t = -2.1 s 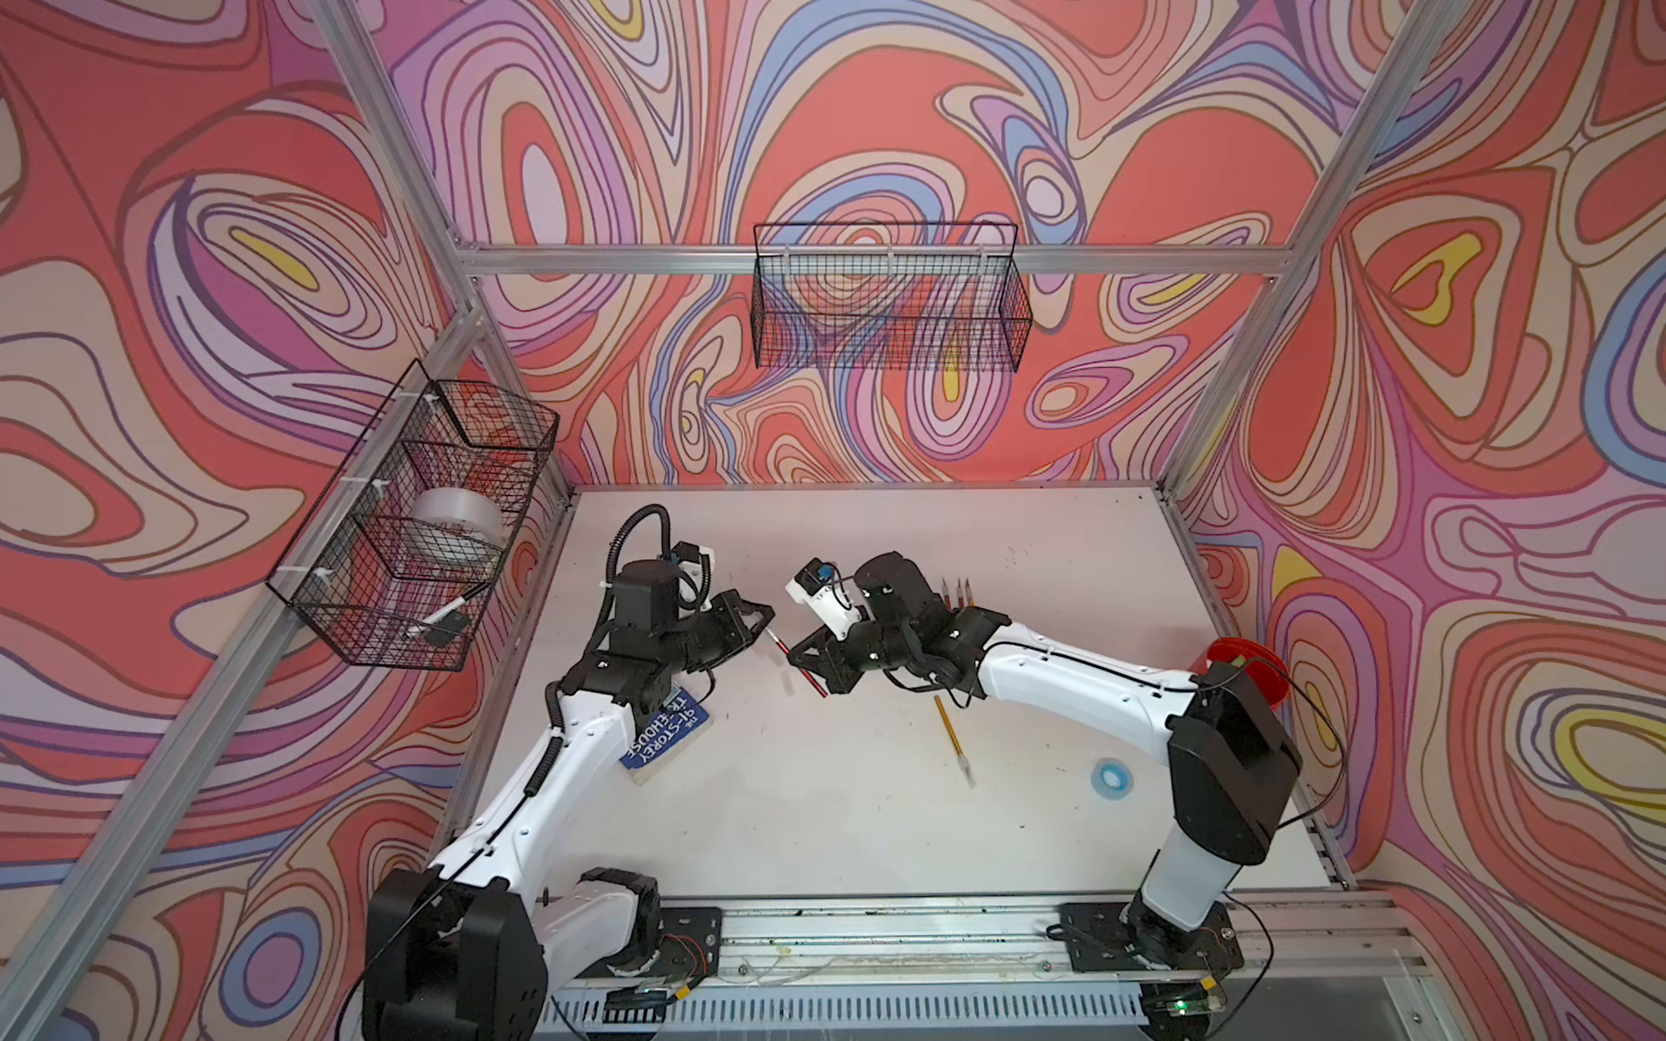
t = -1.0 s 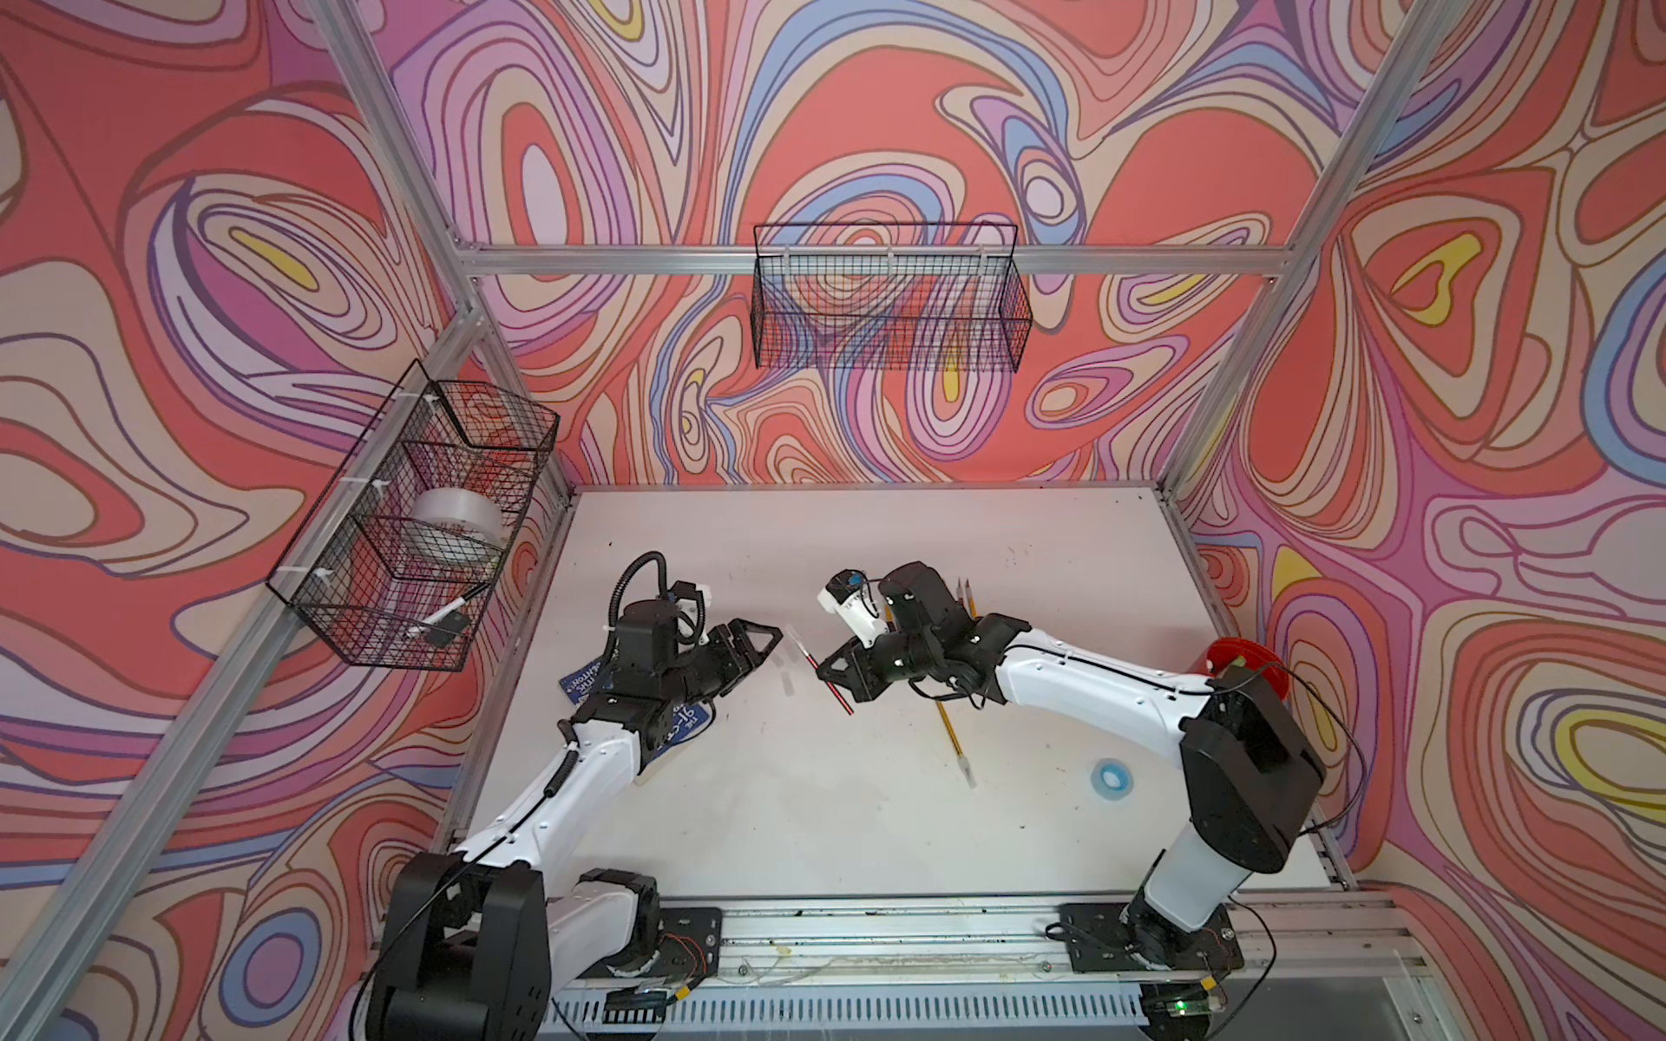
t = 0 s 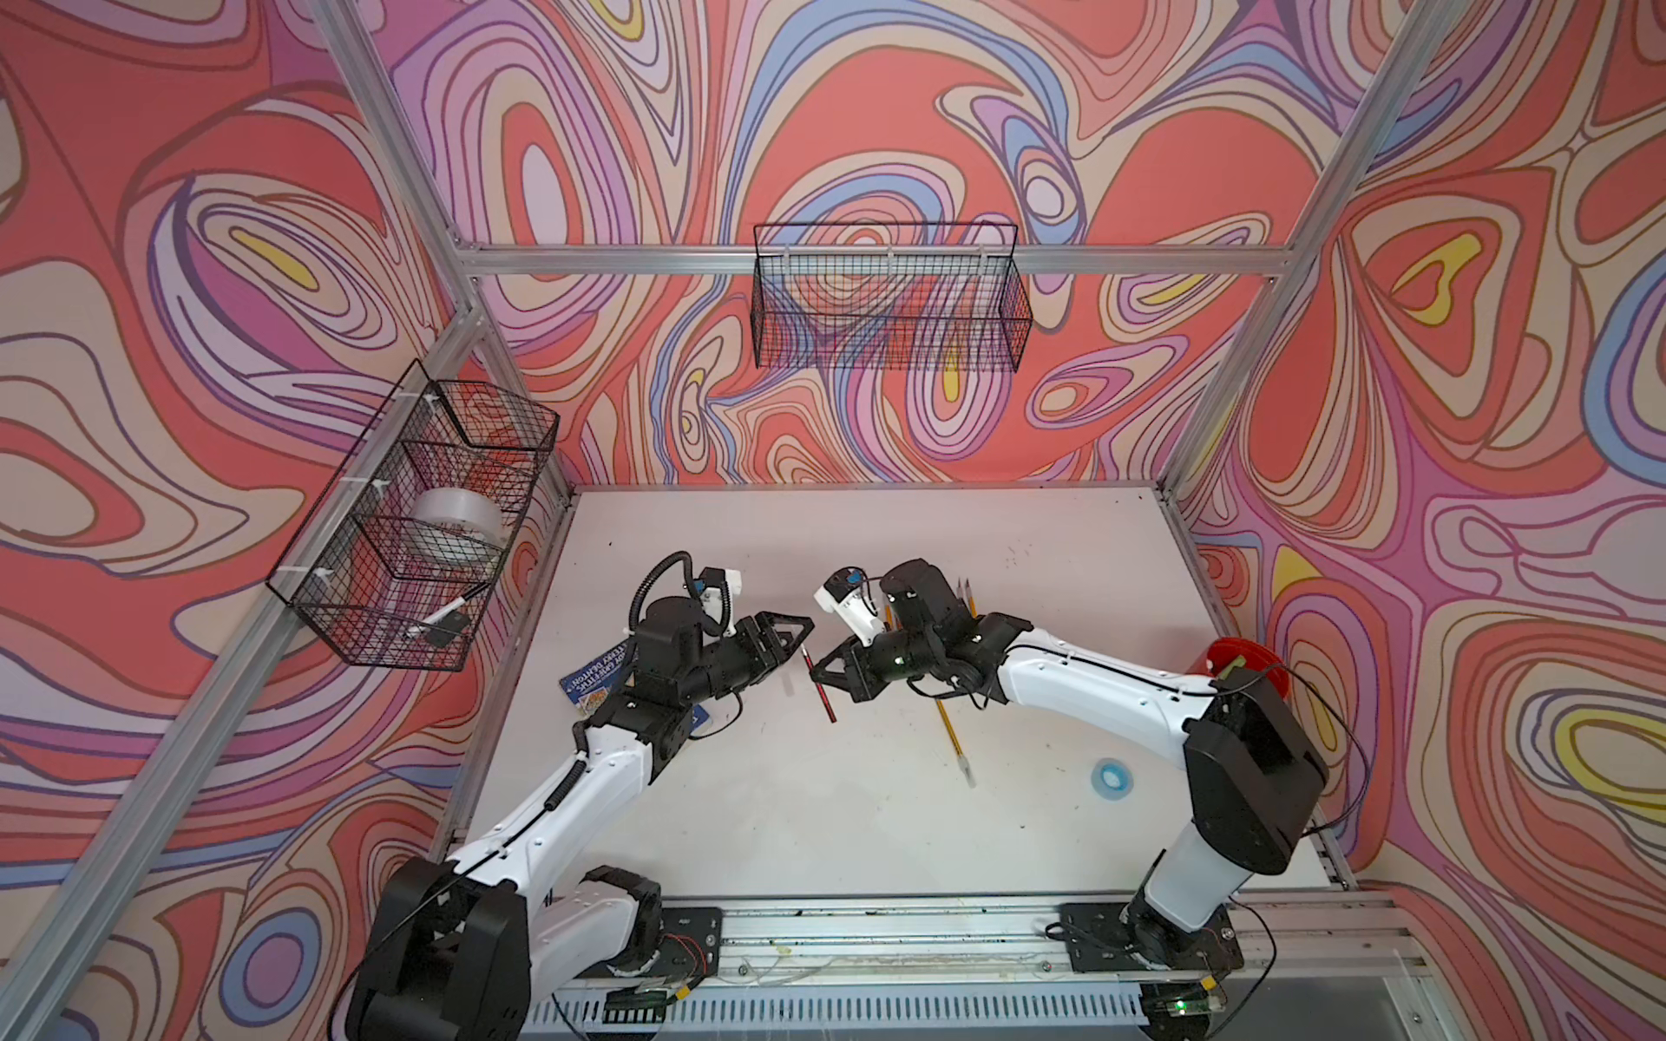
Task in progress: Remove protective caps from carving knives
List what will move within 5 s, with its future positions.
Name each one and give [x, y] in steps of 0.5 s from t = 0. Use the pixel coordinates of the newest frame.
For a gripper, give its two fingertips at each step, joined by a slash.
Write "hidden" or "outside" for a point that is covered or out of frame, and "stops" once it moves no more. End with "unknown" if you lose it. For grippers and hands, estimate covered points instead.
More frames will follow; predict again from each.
red carving knife: [820, 690] [818, 690] [823, 690] [825, 690] [822, 690] [818, 688] [810, 683] [822, 701] [857, 734] [845, 638] [863, 629]
robot's left gripper: [796, 636]/[811, 623] [800, 609]/[800, 608] [783, 621]/[800, 611] [770, 634]/[796, 617] [795, 619]/[798, 617] [787, 620]/[789, 618] [775, 618]/[778, 616] [773, 628]/[776, 626] [729, 581]/[732, 580] [727, 623]/[730, 621] [734, 647]/[740, 644]
robot's right gripper: [813, 675]/[815, 674] [813, 677]/[814, 676] [813, 678]/[815, 677] [814, 679]/[816, 678] [812, 677]/[813, 676] [809, 677]/[811, 676] [802, 675]/[803, 674] [806, 684]/[807, 682] [852, 745]/[854, 744] [843, 628]/[845, 628] [867, 620]/[869, 620]

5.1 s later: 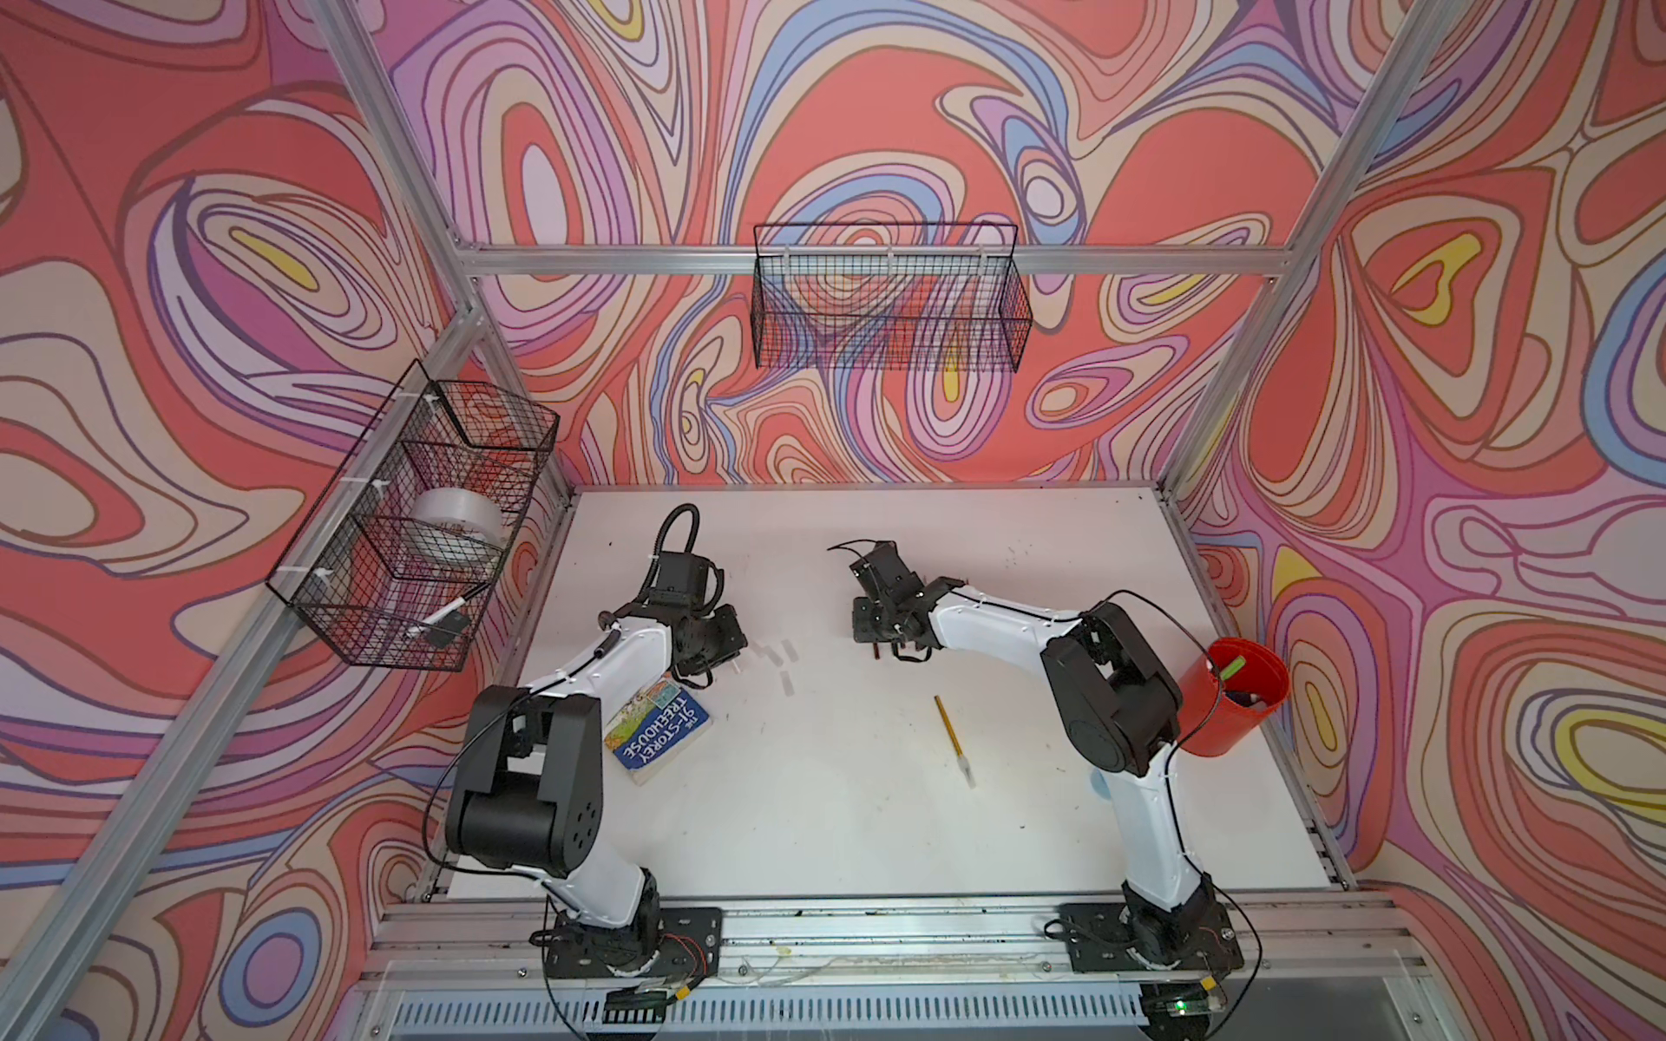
robot's left gripper: [733, 647]/[740, 643] [718, 656]/[746, 642] [706, 662]/[746, 642] [711, 663]/[752, 648] [709, 671]/[755, 661] [712, 679]/[760, 667] [723, 643]/[764, 618] [739, 671]/[769, 635] stops
robot's right gripper: [871, 621]/[874, 621] [874, 625]/[878, 625] [869, 625]/[880, 625] [864, 625]/[876, 625] [862, 625]/[875, 625] [856, 620]/[870, 621] [850, 628]/[856, 628] [749, 691]/[760, 687] [745, 685]/[758, 680] [752, 690]/[767, 684] [768, 696]/[782, 691]

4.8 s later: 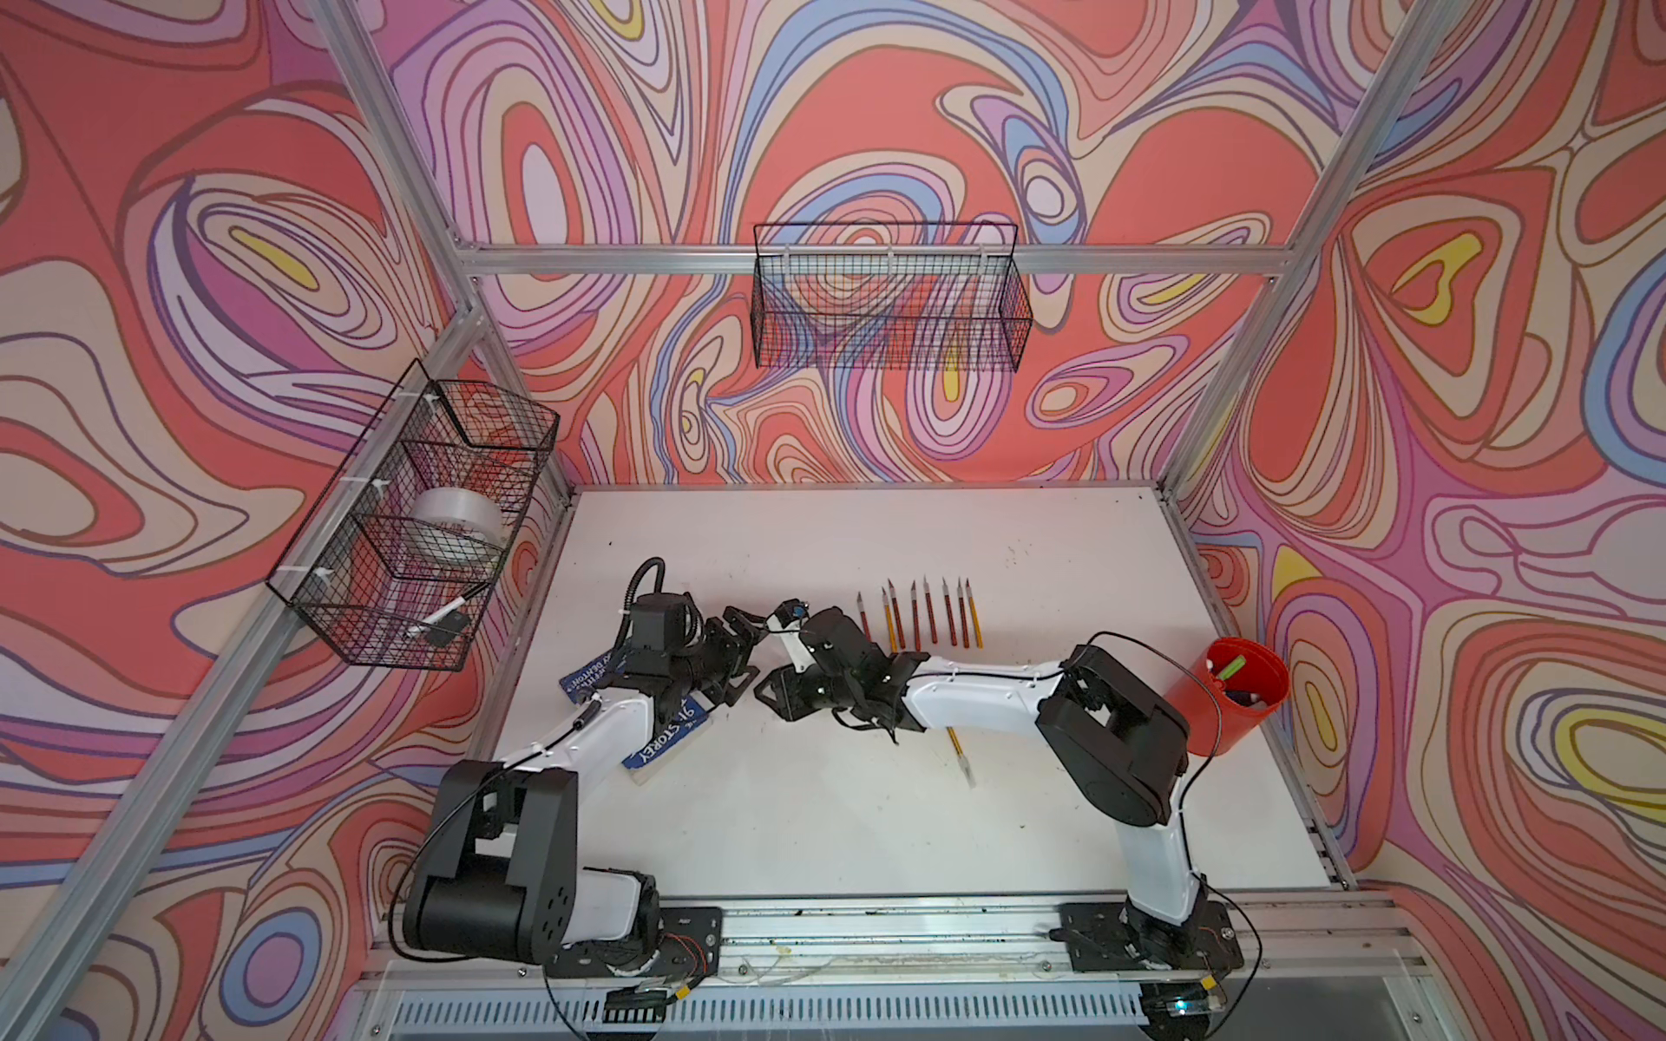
yellow carving knife: [953, 734] [953, 734] [953, 734] [948, 735] [922, 739] [886, 726] [850, 713] [835, 708] [837, 694] [843, 655] [831, 607]
clear cap of yellow knife: [968, 773] [968, 773] [968, 773] [963, 774] [935, 775] [901, 758] [867, 741] [852, 734] [849, 734] hidden [865, 619]
robot's left gripper: [758, 668]/[774, 624] [731, 642]/[759, 604] [745, 641]/[785, 615] [751, 648]/[792, 623] [752, 657]/[794, 632] [772, 695]/[799, 676] [795, 677]/[819, 657] [819, 673]/[820, 672] [819, 669]/[821, 667] [814, 622]/[816, 619] [798, 580]/[799, 578]
robot's right gripper: [755, 693]/[770, 687] [832, 685]/[852, 679] [963, 740]/[985, 737] [933, 733]/[953, 730] [908, 724]/[910, 724] [855, 711]/[857, 710] [823, 688]/[824, 688] [818, 694]/[819, 693] [820, 691]/[834, 682] [835, 673]/[858, 661] [811, 640]/[832, 644]

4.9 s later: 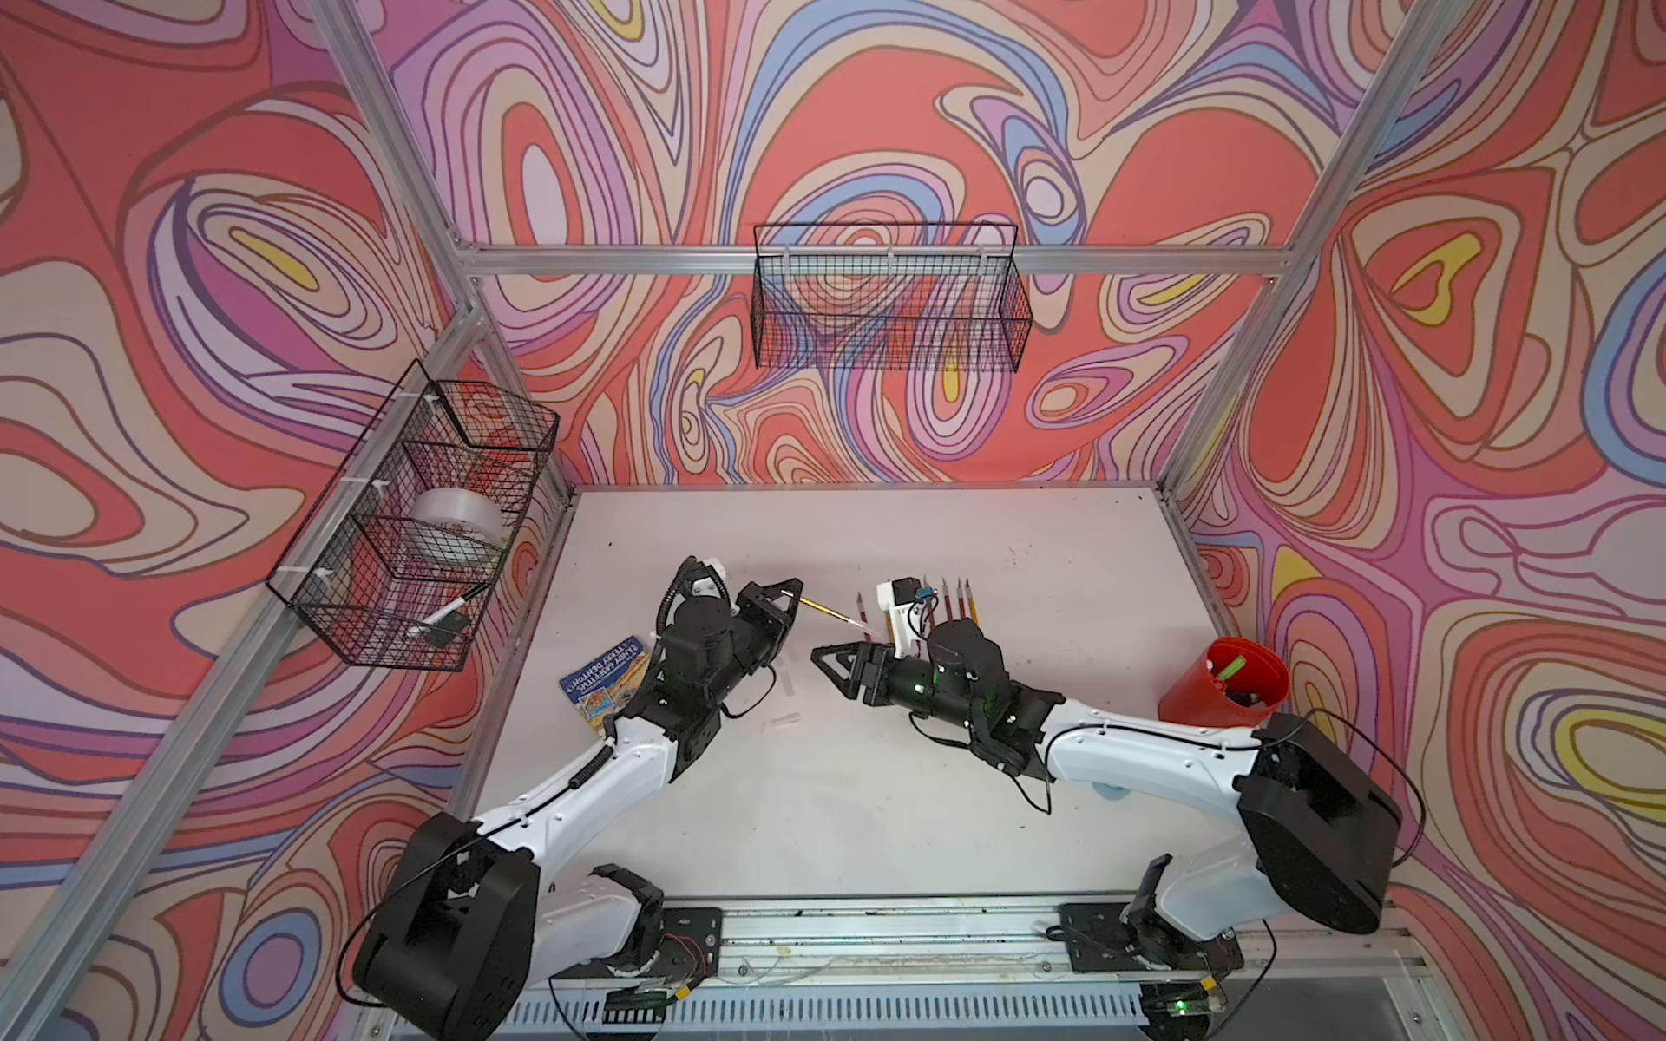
yellow carving knife: [830, 612] [836, 588] [827, 574] [827, 565] [848, 554] [867, 574] [876, 600] [875, 610] stops
robot's left gripper: [799, 585]/[800, 583] [805, 567]/[806, 565] [798, 554]/[798, 552] [791, 550]/[791, 548] [771, 617]/[791, 588] [769, 606]/[820, 601] [833, 641]/[880, 656] [868, 638]/[892, 648] [882, 640]/[886, 642] stops
robot's right gripper: [813, 653]/[836, 655] [814, 605]/[825, 614] [844, 561]/[848, 571] [833, 548]/[833, 550] [856, 542]/[857, 543] [875, 519]/[878, 519] [872, 583]/[875, 583] [863, 594]/[865, 594] [856, 609]/[861, 609] [857, 585]/[872, 585] [871, 580]/[875, 580]

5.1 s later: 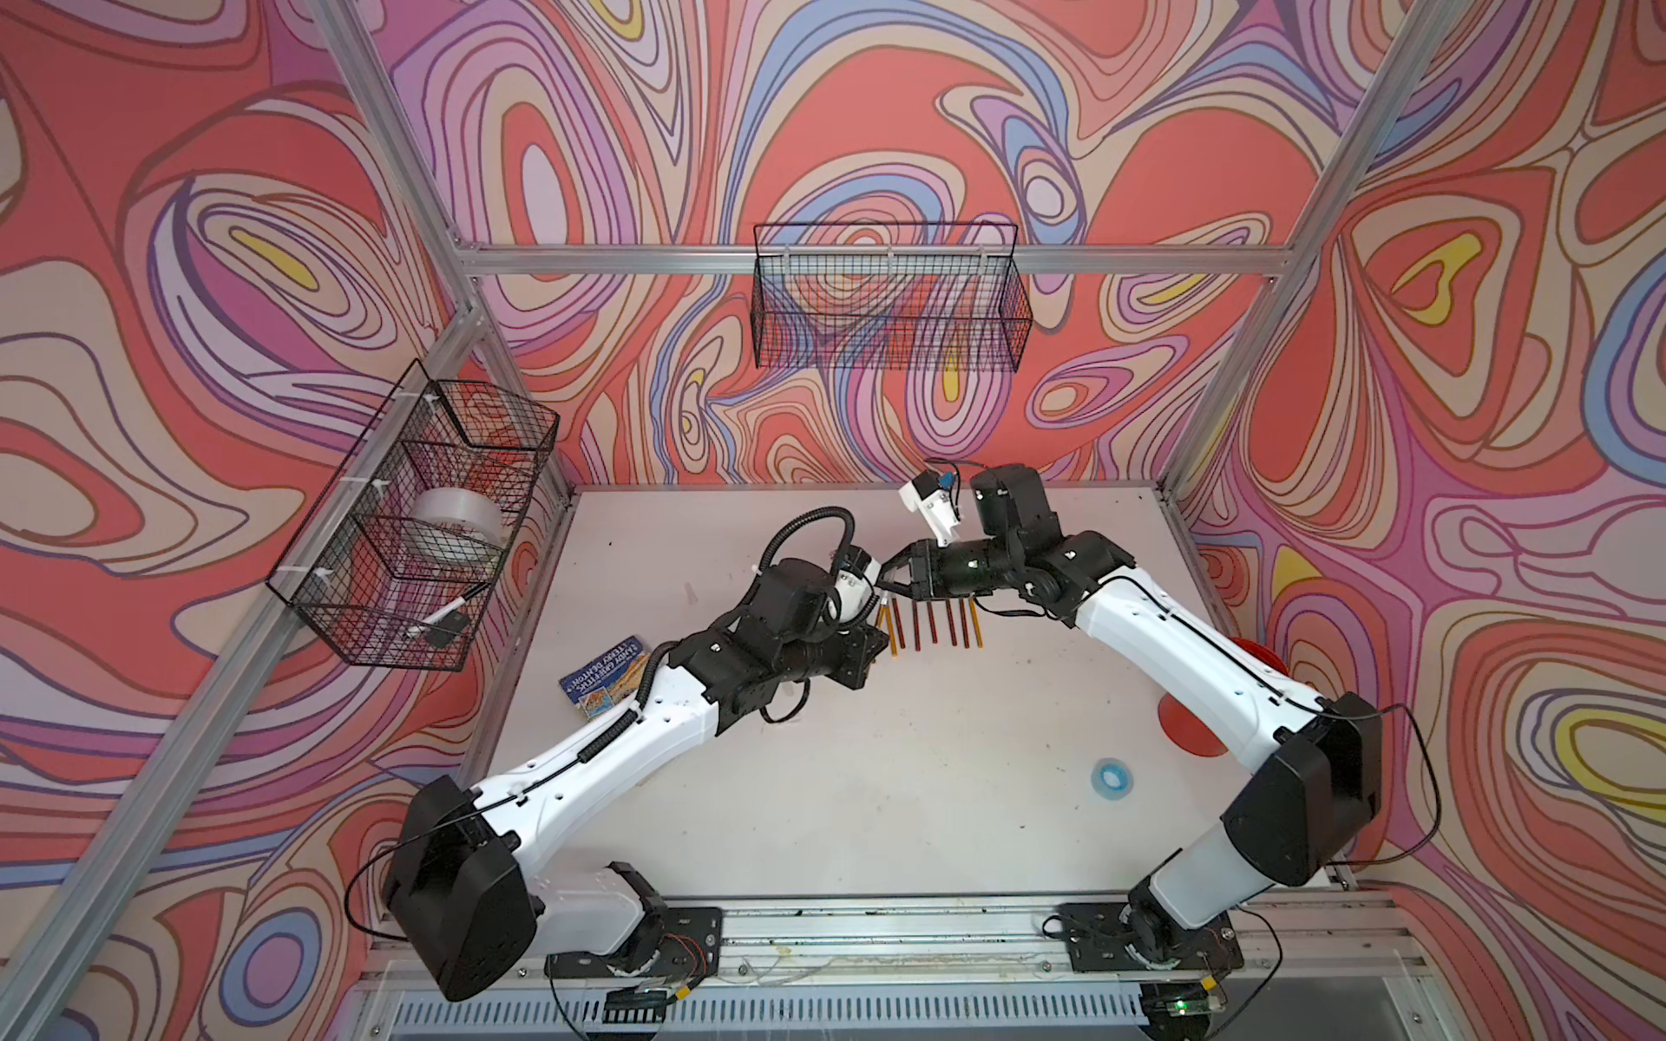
yellow carving knife: [877, 619] [869, 640] [843, 635] hidden hidden hidden [859, 632] [856, 632] [856, 632] [838, 635] hidden
robot's left gripper: [883, 639]/[886, 641] [871, 672]/[874, 673] [849, 634]/[853, 634] [849, 643]/[853, 641] [840, 640]/[860, 635] [841, 639]/[858, 634] [851, 630]/[868, 625] [844, 630]/[862, 626] [842, 631]/[860, 626] [806, 607]/[828, 600] [732, 638]/[755, 628]
robot's right gripper: [873, 577]/[877, 577] [929, 471]/[931, 472] [962, 571]/[965, 571] [978, 585]/[981, 586] [980, 588]/[984, 589] [978, 597]/[981, 598] [974, 599]/[977, 600] [973, 600]/[976, 601] [971, 603]/[974, 603] [898, 645]/[901, 644] [817, 686]/[820, 685]

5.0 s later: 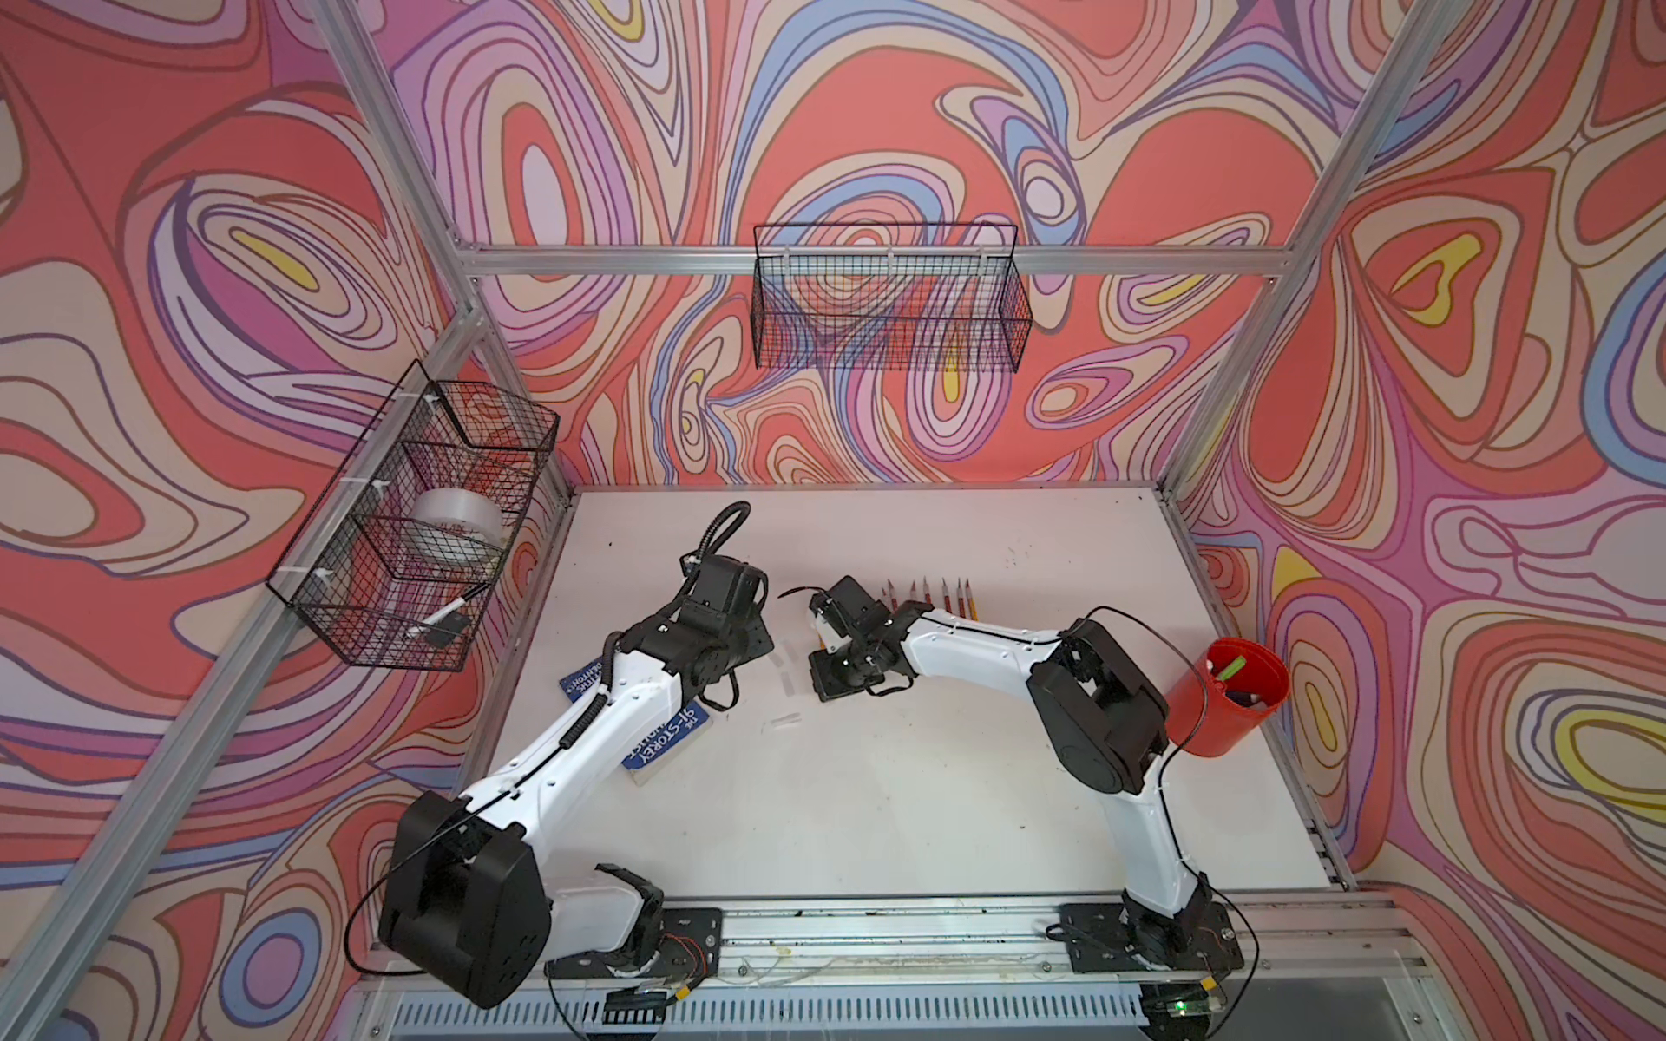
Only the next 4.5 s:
robot's left gripper: [732, 638]/[755, 628] [737, 646]/[760, 636] [738, 647]/[761, 637] [677, 652]/[742, 629] [652, 689]/[721, 681] [625, 683]/[693, 675] [632, 640]/[696, 633] [628, 663]/[692, 656] [636, 630]/[698, 625] [650, 632]/[713, 636]
robot's right gripper: [817, 686]/[820, 685] [793, 680]/[809, 675] [814, 677]/[830, 672] [899, 633]/[963, 614] [1006, 637]/[1076, 626] [1060, 639]/[1126, 643] [1086, 602]/[1146, 611] [1066, 603]/[1122, 611] [1046, 598]/[1104, 601] [1046, 604]/[1108, 606]

